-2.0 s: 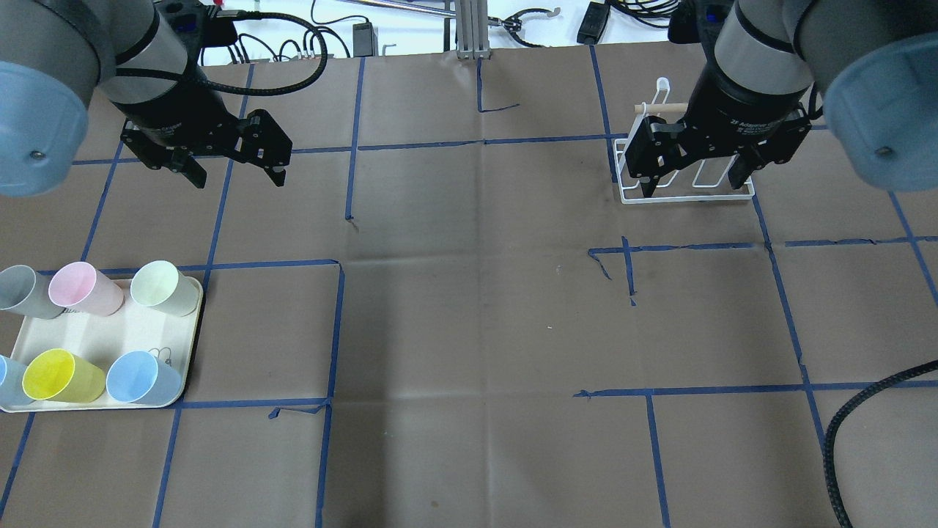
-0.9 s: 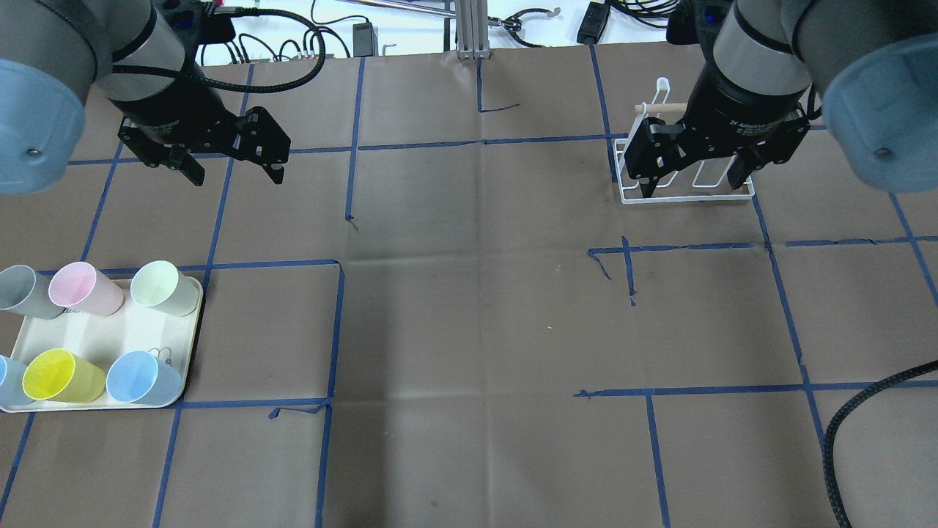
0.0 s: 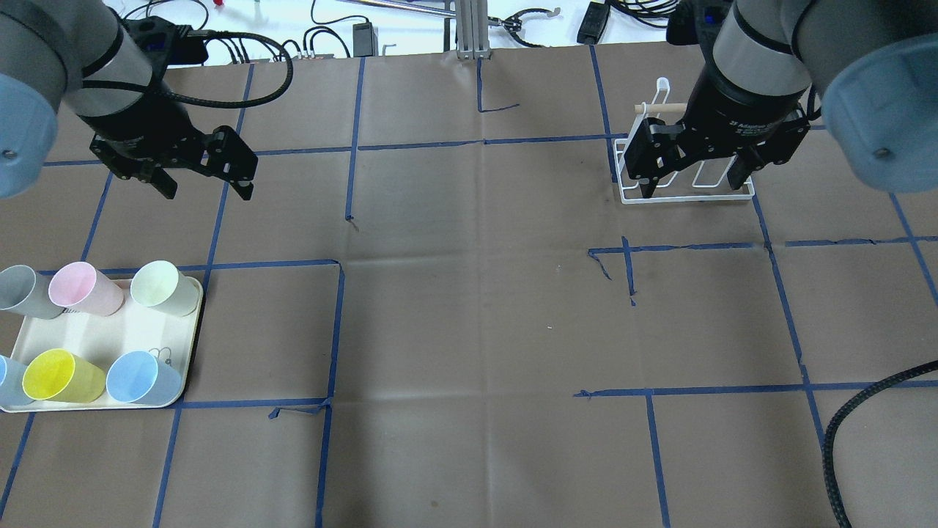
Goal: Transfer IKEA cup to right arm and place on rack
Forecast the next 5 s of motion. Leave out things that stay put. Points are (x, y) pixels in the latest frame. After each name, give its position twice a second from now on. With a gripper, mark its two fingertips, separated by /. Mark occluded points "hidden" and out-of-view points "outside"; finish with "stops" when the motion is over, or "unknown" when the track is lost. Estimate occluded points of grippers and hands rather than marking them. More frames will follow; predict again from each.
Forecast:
white cup: (166, 289) (166, 289) (166, 289) (166, 289) (166, 289) (166, 289) (166, 290) (165, 292) (150, 281) (113, 229) (122, 170)
robot's left gripper: (177, 194)/(246, 195) (97, 231)/(163, 230) (70, 237)/(133, 235) (100, 243)/(158, 241) (132, 269)/(186, 267) (148, 285)/(199, 283) (152, 290)/(201, 288) (168, 292)/(188, 292) (163, 278)/(164, 278) (127, 222)/(128, 222) (126, 158)/(128, 158)

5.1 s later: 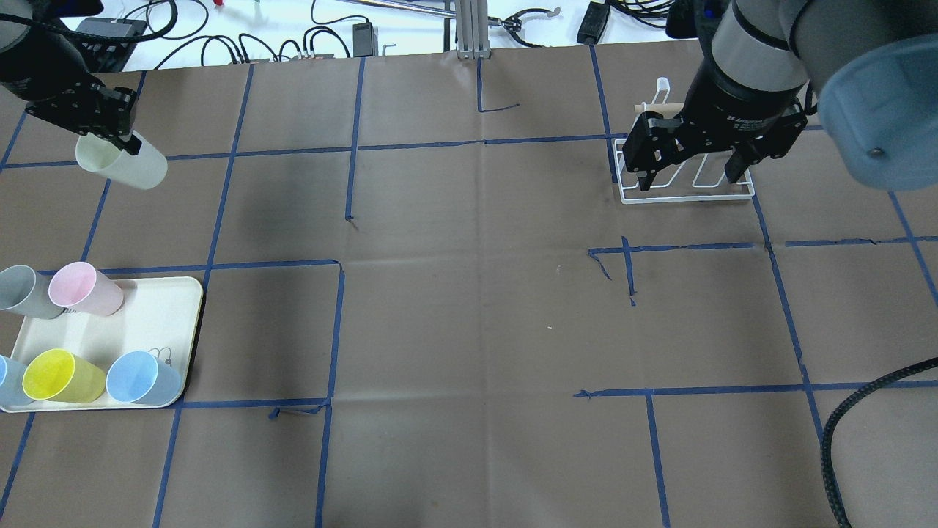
white cup: (123, 160) (166, 122) (240, 71) (313, 30) (371, 69) (400, 68) (436, 62) (439, 65) (443, 69) stops
robot's left gripper: (132, 152)/(134, 152) (173, 111)/(174, 110) (223, 52)/(224, 52) (313, 40)/(314, 40) (373, 95)/(374, 96) (401, 83)/(402, 83) (436, 82)/(437, 83) (440, 85)/(441, 85) (444, 90)/(444, 90) stops
robot's right gripper: (645, 185)/(723, 178) (615, 133)/(690, 130) (556, 100)/(621, 112) (511, 71)/(557, 112) (514, 55)/(530, 122) (517, 52)/(522, 122) (480, 61)/(489, 126) (472, 59)/(481, 122) (467, 44)/(477, 107) (456, 38)/(466, 100) (453, 38)/(464, 100)

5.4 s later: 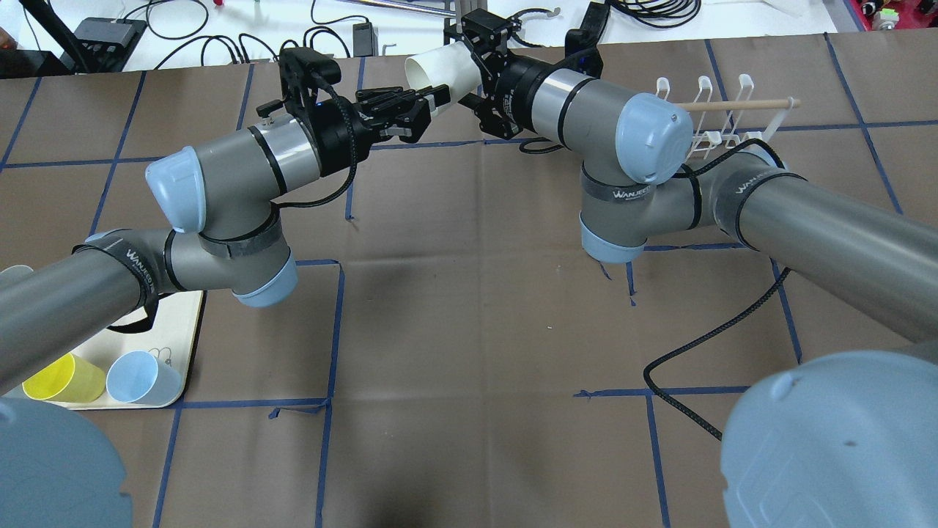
white cup: (444, 72) (442, 72) (441, 72) (443, 71) (452, 68) (461, 65) (508, 55) (576, 42) hidden hidden (671, 18)
robot's left gripper: (446, 91)/(447, 91) (446, 90)/(446, 91) (446, 89)/(447, 89) (439, 81)/(452, 87) (413, 78)/(451, 92) (358, 87)/(395, 93) (314, 92)/(355, 83) (287, 108)/(338, 92) (259, 151)/(324, 146) (205, 170)/(278, 171) (194, 169)/(267, 172)
robot's right gripper: (451, 34)/(462, 95) (442, 38)/(454, 97) (440, 45)/(449, 90) (439, 42)/(448, 87) (439, 42)/(448, 87) (452, 32)/(460, 75) (502, 19)/(519, 53) (560, 8)/(590, 25) outside outside (650, 7)/(690, 3)

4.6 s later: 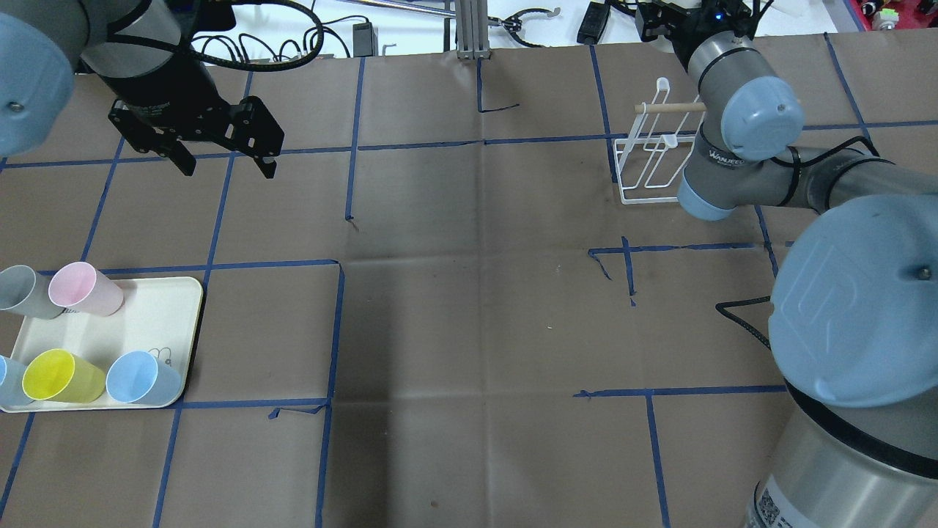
white cup: hidden (671, 20) (666, 42) (660, 58) (654, 96) stops
light blue cup: (144, 378) (144, 378) (144, 378) (144, 378) (144, 378) (144, 378) (144, 378) (144, 378) (144, 378) (135, 380) (104, 347)
robot's left gripper: (197, 170)/(270, 172) (193, 169)/(266, 172) (143, 203)/(216, 205) (64, 274)/(134, 275) (39, 332)/(109, 329) (67, 339)/(133, 336) (110, 362)/(169, 359) (121, 381)/(178, 375) (131, 388)/(175, 383) (149, 383)/(152, 383) (122, 354)/(123, 354)
robot's right gripper: outside (648, 12)/(688, 8) (644, 29)/(682, 26) (642, 41)/(680, 38) (640, 43)/(680, 39) (634, 43)/(688, 38) (634, 19)/(690, 13) outside outside outside/(529, 14) outside/(515, 30)

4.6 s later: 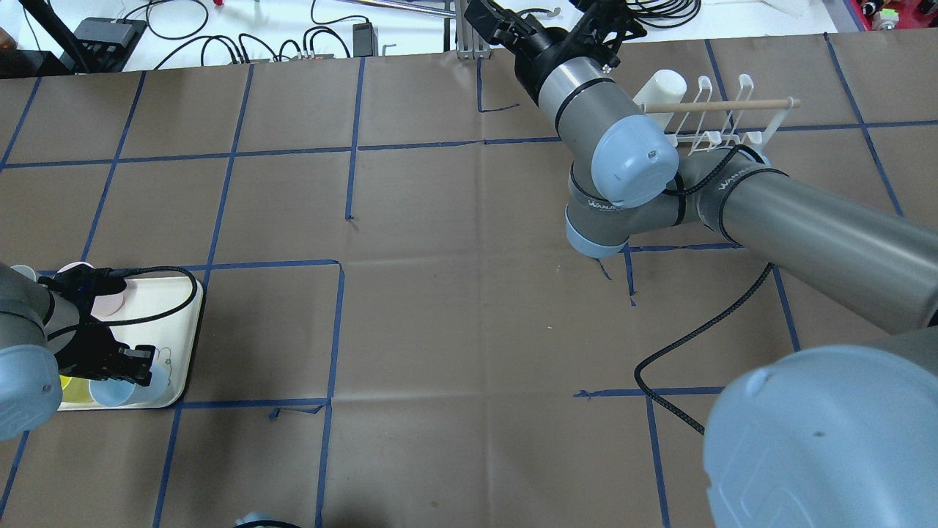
light blue cup: (130, 381) (93, 332) (78, 245) (149, 148) (218, 66) (267, 46) (304, 73) (348, 73) (396, 74) (414, 74) (405, 69)
robot's left gripper: (146, 380)/(148, 379) (109, 335)/(111, 335) (90, 239)/(92, 239) (153, 129)/(154, 128) (219, 64)/(220, 65) (269, 58)/(269, 59) (305, 96)/(306, 97) (324, 110)/(325, 110) (394, 91)/(395, 92) (419, 94)/(420, 95) (403, 86)/(404, 86)
robot's right gripper: outside/(526, 20) outside/(507, 34) outside/(486, 46) outside/(469, 57) outside/(463, 58) outside/(464, 58) outside/(465, 59) outside/(465, 60) (453, 6)/(464, 66) (457, 7)/(467, 67) (476, 11)/(483, 71)

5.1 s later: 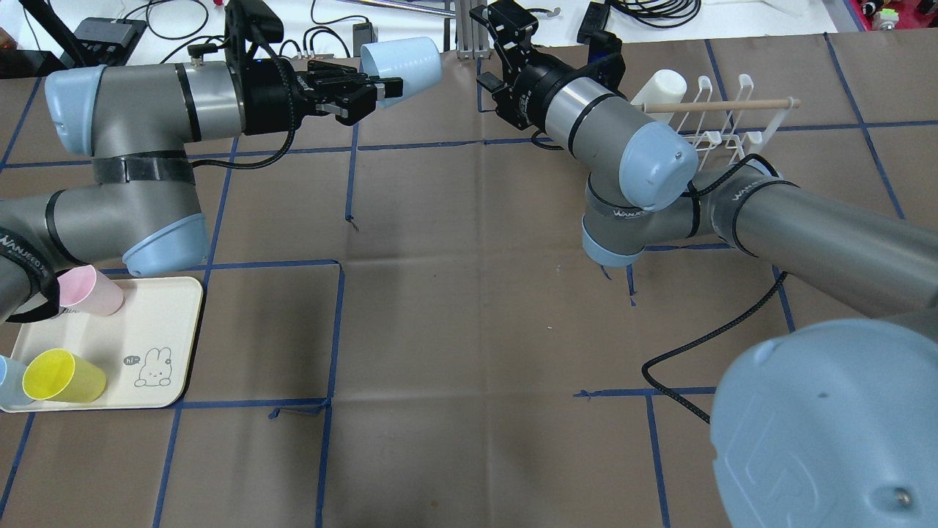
robot's right gripper: (477, 13)/(482, 74) (478, 16)/(477, 78) (457, 19)/(458, 81) (446, 19)/(448, 80) (446, 24)/(448, 85) (440, 32)/(443, 92) (426, 26)/(428, 88) (421, 26)/(422, 87) (419, 32)/(420, 83) (419, 36)/(420, 86) (417, 40)/(419, 85)

